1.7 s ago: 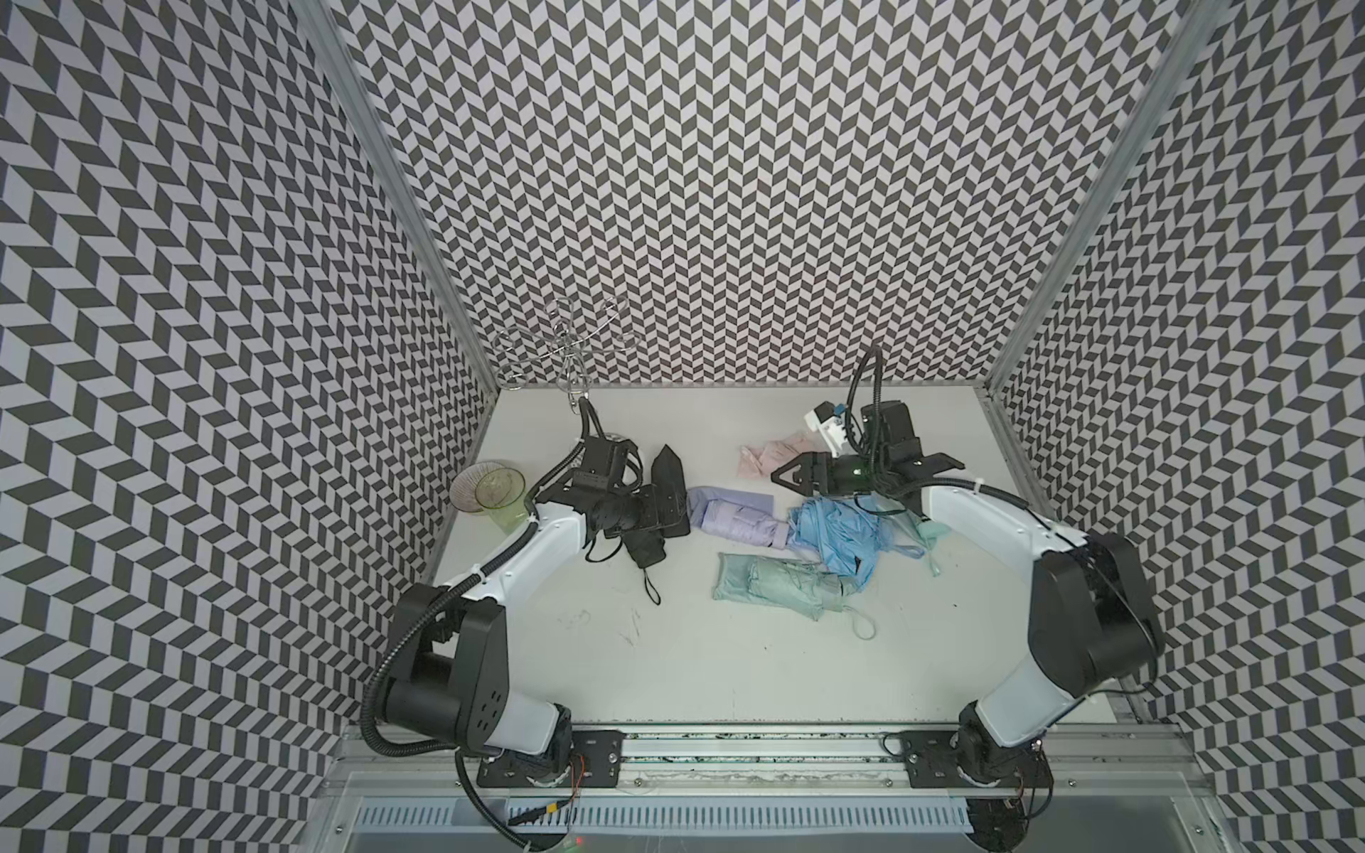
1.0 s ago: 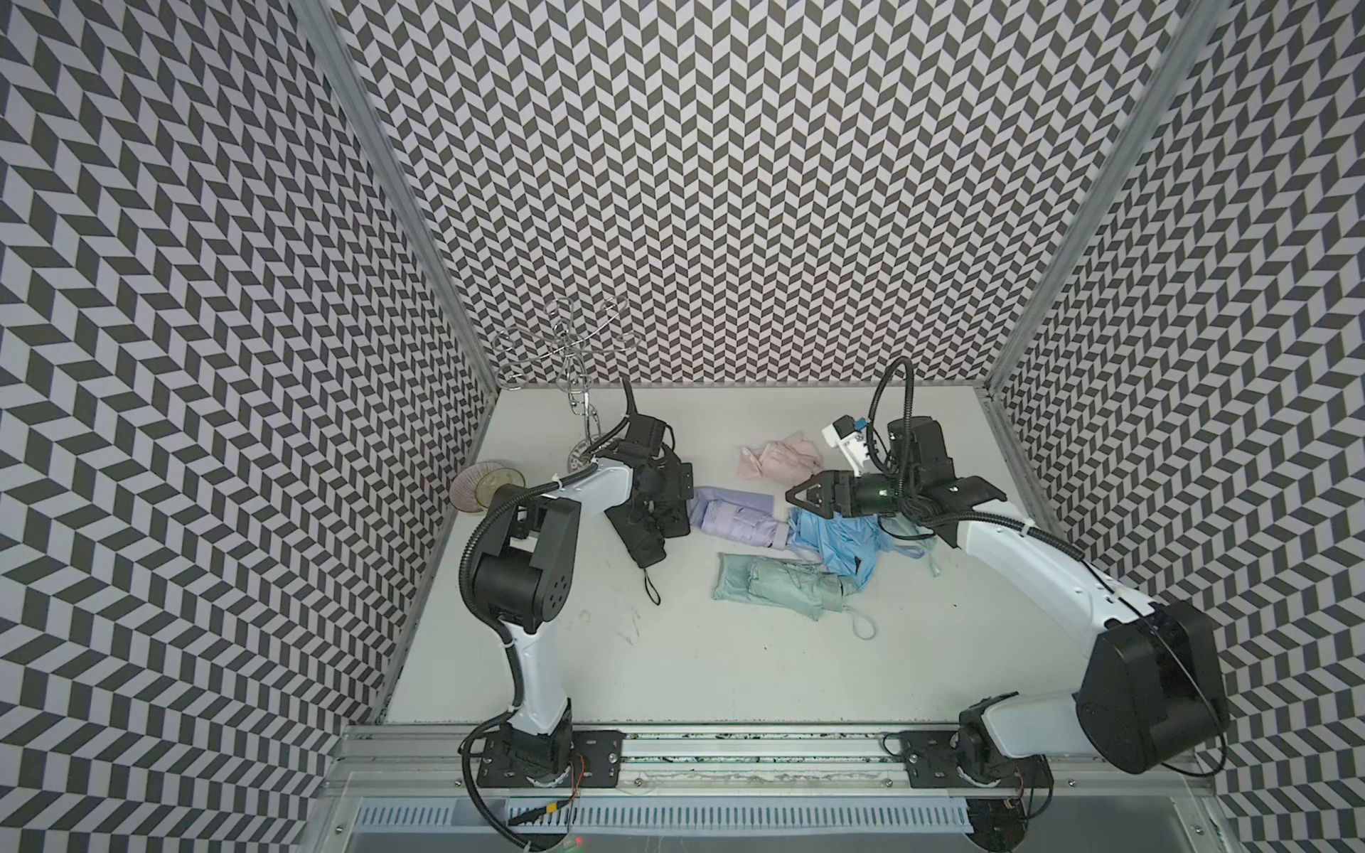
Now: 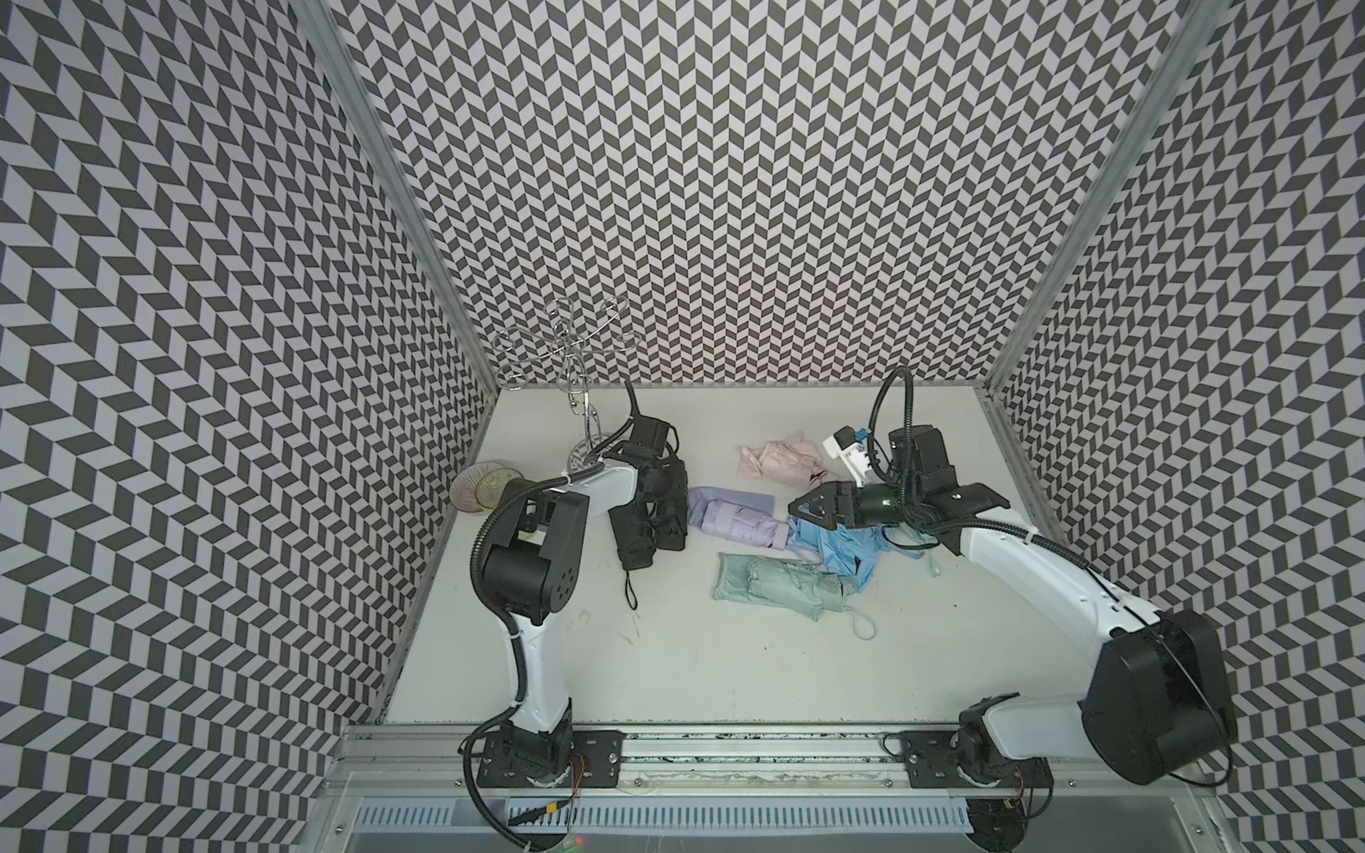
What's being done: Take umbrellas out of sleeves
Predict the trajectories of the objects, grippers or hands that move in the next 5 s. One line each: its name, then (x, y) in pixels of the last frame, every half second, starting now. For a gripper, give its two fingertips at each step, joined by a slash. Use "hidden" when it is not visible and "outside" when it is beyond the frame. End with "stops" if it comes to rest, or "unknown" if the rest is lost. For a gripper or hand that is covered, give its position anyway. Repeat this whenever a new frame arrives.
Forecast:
black folded umbrella: (670, 503) (672, 525) (674, 546) (674, 550) (674, 550) (674, 550) (674, 548) (680, 546) (727, 505) (783, 510) (761, 528)
black umbrella sleeve: (670, 501) (671, 522) (672, 544) (672, 548) (672, 548) (672, 548) (672, 546) (676, 542) (723, 501) (776, 505) (753, 522)
robot's left gripper: (671, 486)/(686, 484) (680, 497)/(694, 489) (667, 526)/(673, 512) (666, 532)/(670, 516) (667, 534)/(671, 517) (667, 533)/(671, 517) (658, 529)/(661, 512) (658, 530)/(664, 498) (674, 542)/(690, 498) (679, 485)/(711, 472) (695, 508)/(723, 497)
robot's right gripper: (790, 508)/(809, 508) (803, 523)/(820, 519) (788, 581)/(802, 574) (739, 598)/(749, 585) (699, 588)/(713, 572) (683, 581)/(698, 570) (677, 573)/(686, 569) (683, 567)/(690, 565) (739, 528)/(743, 530) (794, 536)/(800, 536) (774, 564)/(780, 558)

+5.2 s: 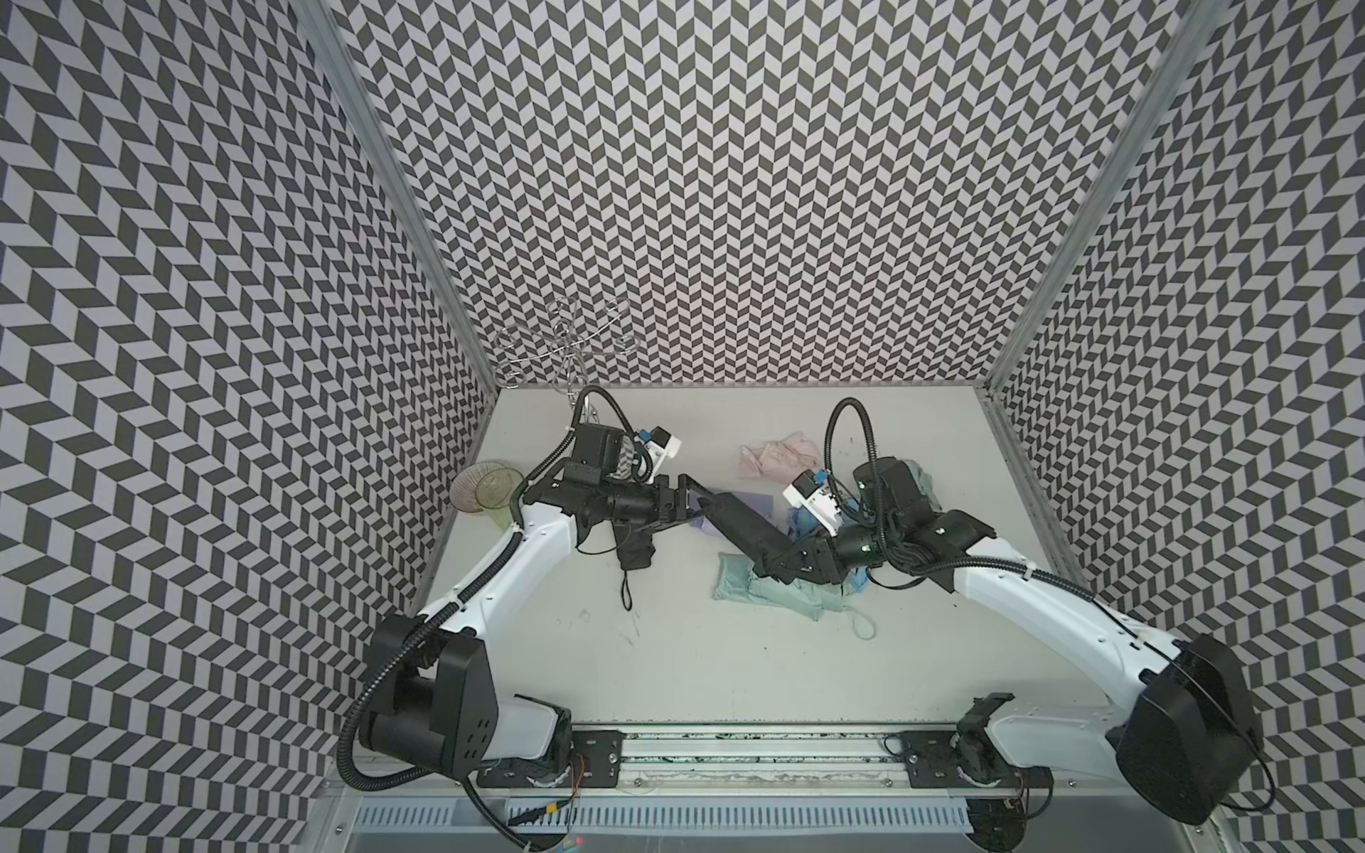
black folded umbrella: (753, 535) (752, 537) (751, 540) (747, 537) (745, 534) (747, 541) (741, 555) (729, 561) (729, 561) (716, 557) (694, 550)
black umbrella sleeve: (744, 529) (742, 531) (740, 533) (735, 529) (731, 526) (733, 533) (732, 548) (718, 552) (717, 550) (707, 548) (691, 545)
robot's left gripper: (696, 514)/(721, 504) (703, 515)/(718, 508) (702, 511)/(705, 509) (694, 509)/(695, 509) (677, 503)/(677, 503) (655, 495)/(676, 482) (684, 520)/(707, 503) (703, 521)/(708, 517) stops
robot's right gripper: (772, 567)/(778, 560) (768, 573)/(774, 566) (767, 573)/(773, 566) (767, 571)/(773, 563) (764, 559)/(771, 549) (777, 570)/(783, 561) (764, 583)/(770, 571) (754, 586)/(761, 573) (752, 586)/(763, 567) (757, 584)/(768, 566) (753, 599)/(770, 573)

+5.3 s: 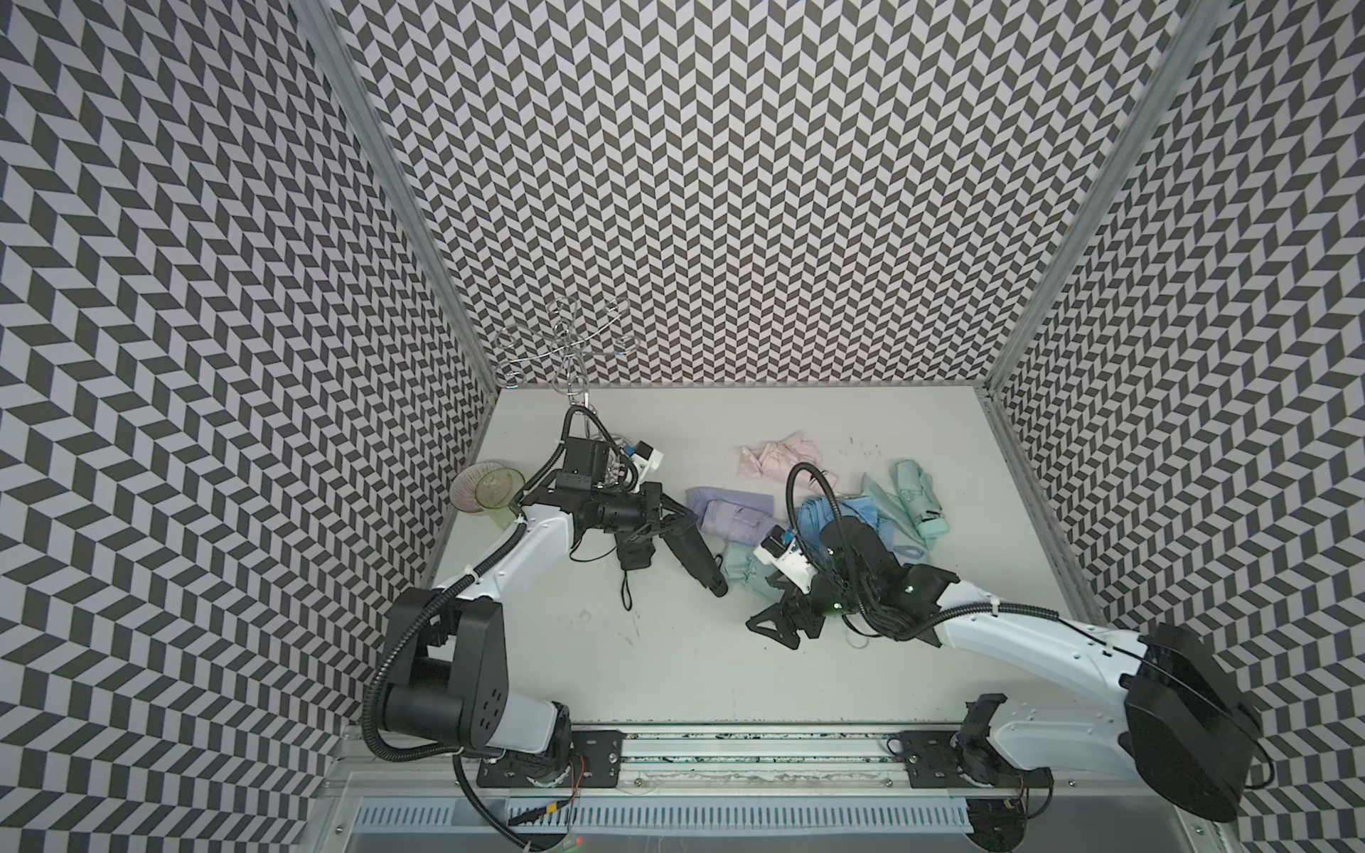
black folded umbrella: (693, 550) (696, 564) (697, 569) (699, 569) (700, 571) (722, 561) (729, 562) (721, 570) stops
black umbrella sleeve: (689, 544) (689, 557) (689, 563) (686, 560) (677, 557) (645, 527) (672, 541) (692, 575) (702, 583) (698, 573) (693, 576)
mint green umbrella with sleeve: (783, 582) (784, 584) (785, 584) (785, 584) (785, 584) (795, 588) (810, 589) stops
robot's left gripper: (692, 517)/(693, 517) (684, 531)/(684, 531) (679, 537)/(680, 537) (672, 535)/(673, 535) (658, 531)/(659, 531) (621, 504)/(621, 504) (637, 503)/(638, 503) (677, 541)/(678, 541) (671, 566)/(686, 558) (651, 534)/(691, 519) (670, 547)/(709, 535)
robot's right gripper: (747, 626)/(767, 585) (716, 612)/(737, 569) (720, 599)/(740, 563) (732, 598)/(738, 583) (736, 605)/(742, 591) (734, 582)/(741, 569) (747, 587)/(766, 560) (784, 496)/(827, 468) (821, 474)/(867, 464) (788, 493)/(826, 482) (762, 486)/(798, 477)

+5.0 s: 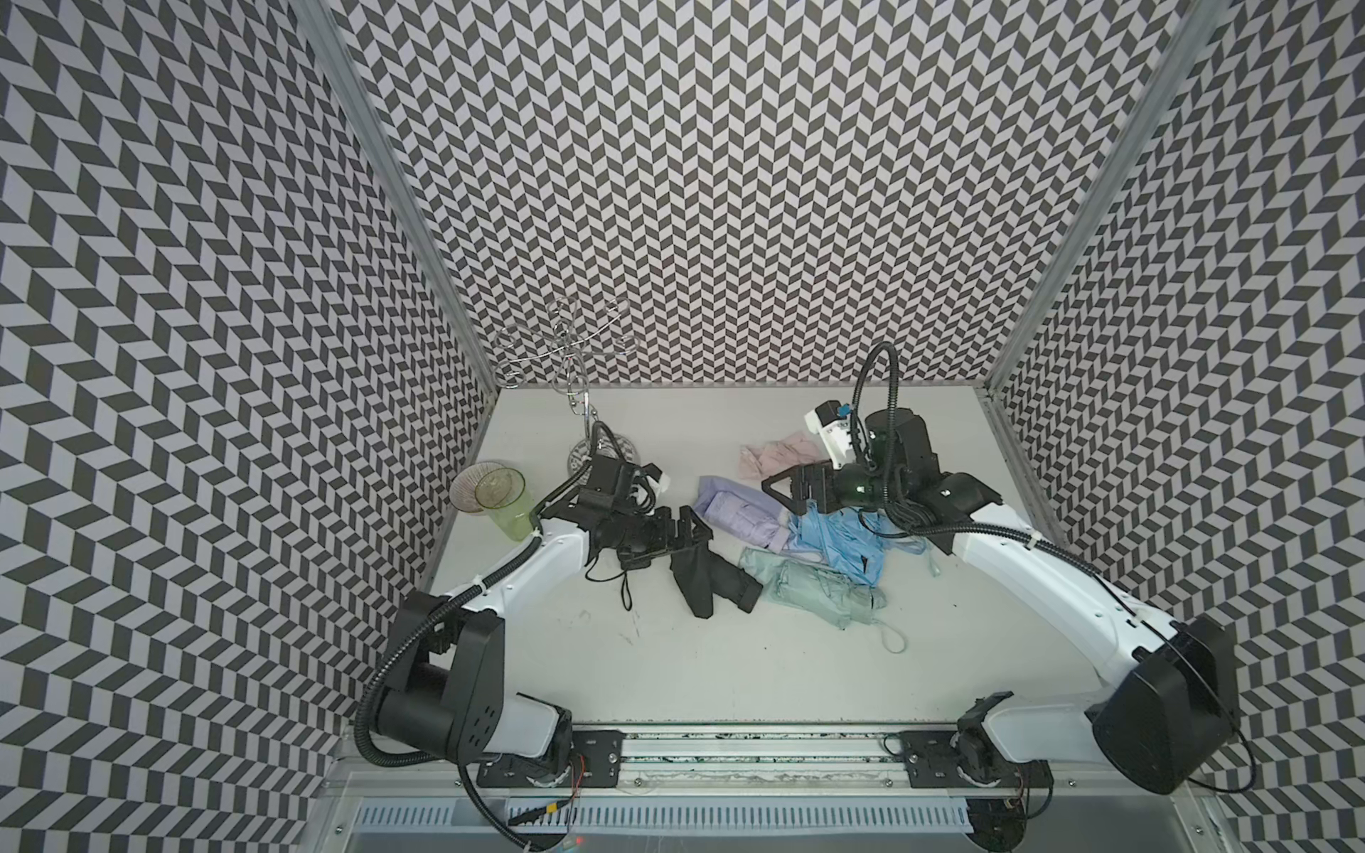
black umbrella sleeve: (693, 576) (723, 582) (723, 582) (723, 582) (723, 582) (723, 582) (726, 588) stops
black folded umbrella with strap: (631, 527) (631, 527) (631, 527) (631, 527) (625, 525) (623, 520) (676, 511) (729, 501) (753, 520) stops
black umbrella sleeve: (631, 525) (631, 525) (631, 525) (631, 525) (625, 522) (623, 518) (673, 507) (724, 495) (746, 513) stops
robot's left gripper: (670, 547)/(709, 535) (666, 516)/(703, 501) (597, 505)/(643, 483) (564, 542)/(607, 507) (562, 563)/(606, 531) (556, 571)/(603, 544) (577, 565)/(622, 540) (651, 526)/(684, 504) (713, 529)/(739, 513) (725, 516)/(737, 508) (727, 516)/(731, 511)
robot's right gripper: (762, 486)/(798, 477) (722, 572)/(749, 550) (672, 526)/(710, 502) (610, 550)/(650, 525) (600, 532)/(645, 510) (613, 529)/(647, 511) (655, 520)/(675, 509) (713, 478)/(732, 465) (746, 540)/(761, 521) (743, 550)/(755, 528) (757, 518)/(785, 489)

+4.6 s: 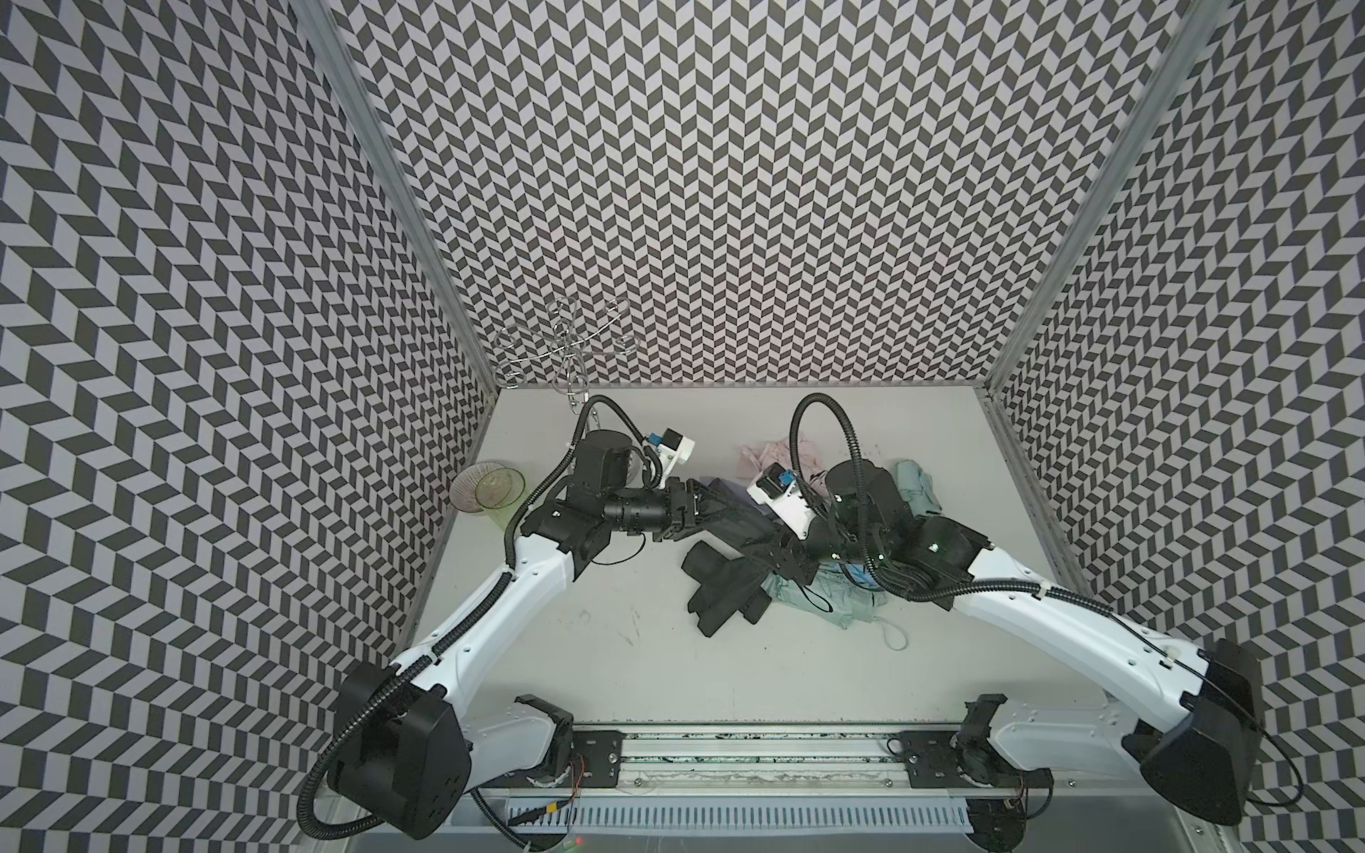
robot's left gripper: (727, 516)/(738, 508) (725, 513)/(729, 508) (725, 493)/(728, 486) (731, 490)/(734, 482) (730, 490)/(732, 483) (728, 489)/(731, 482) (732, 496)/(735, 489) stops
robot's right gripper: (743, 550)/(755, 528) (777, 496)/(807, 476) (822, 521)/(825, 531) (813, 520)/(812, 529) (798, 529)/(799, 536) (796, 523)/(796, 533) (790, 527)/(794, 539) (792, 523)/(794, 532) (791, 518)/(792, 526) (799, 536)/(799, 544) (783, 539)/(784, 547)

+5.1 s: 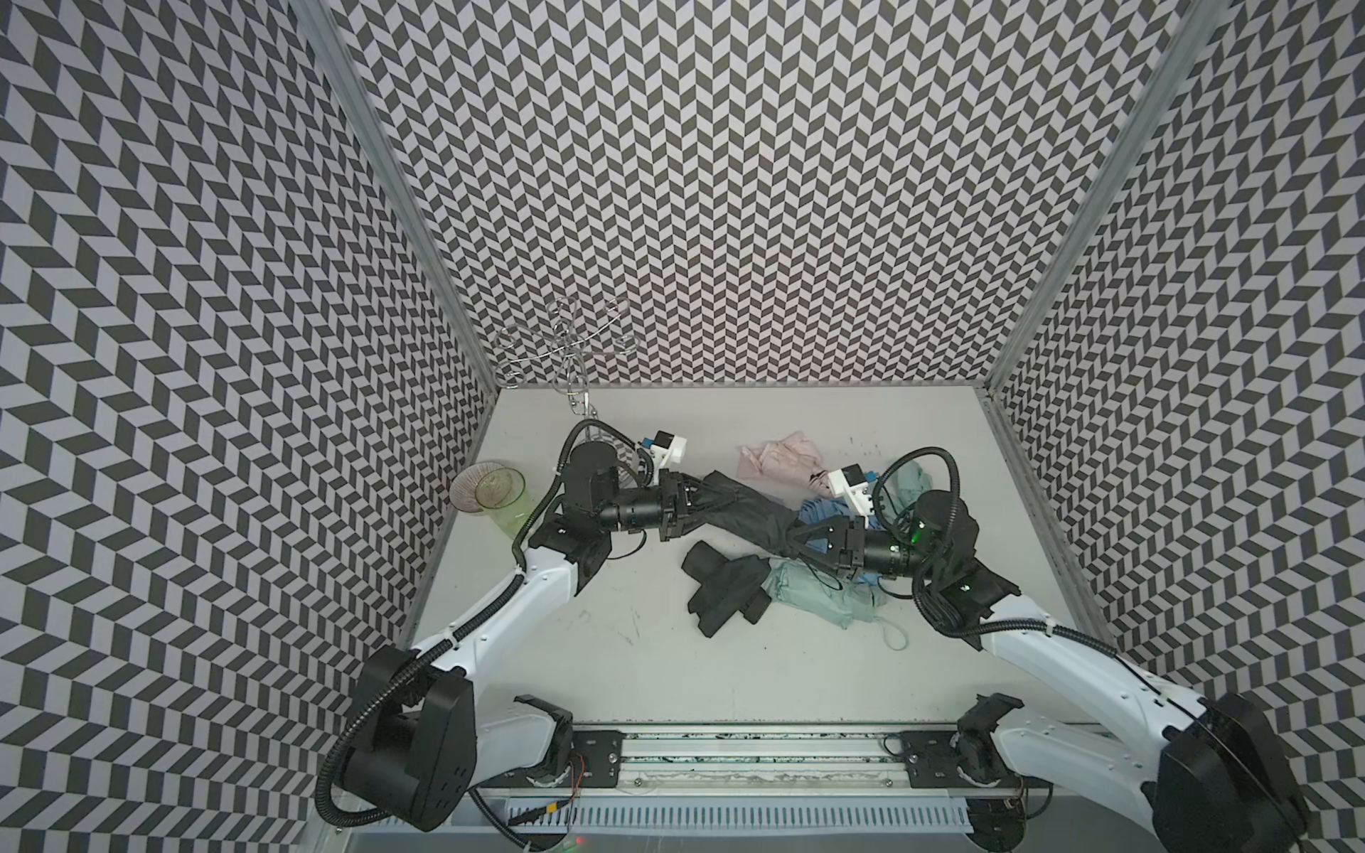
black folded umbrella with strap: (751, 514) (752, 517) (753, 522) (753, 523) (752, 524) (753, 522) (759, 522) (764, 521) (738, 523) (680, 530) (659, 541)
black umbrella sleeve: (744, 510) (745, 514) (745, 520) (741, 521) (736, 521) (727, 515) (701, 517) (646, 526) (641, 562) stops
robot's left gripper: (732, 504)/(735, 497) (724, 516)/(734, 494) (699, 513)/(714, 497) (703, 509)/(703, 508) (691, 511)/(691, 511) (683, 500)/(684, 500) (673, 497)/(673, 496) (621, 493)/(622, 493) (612, 568)/(613, 568) (570, 560)/(608, 535) (554, 541)/(594, 515)
robot's right gripper: (782, 537)/(783, 544) (784, 536)/(785, 542) (785, 541)/(786, 547) (784, 536)/(786, 541) (783, 537)/(785, 542) (780, 529)/(782, 536) (783, 524)/(785, 528) (799, 521)/(801, 525) (777, 528)/(780, 533) (696, 520)/(700, 524) (678, 533)/(686, 538)

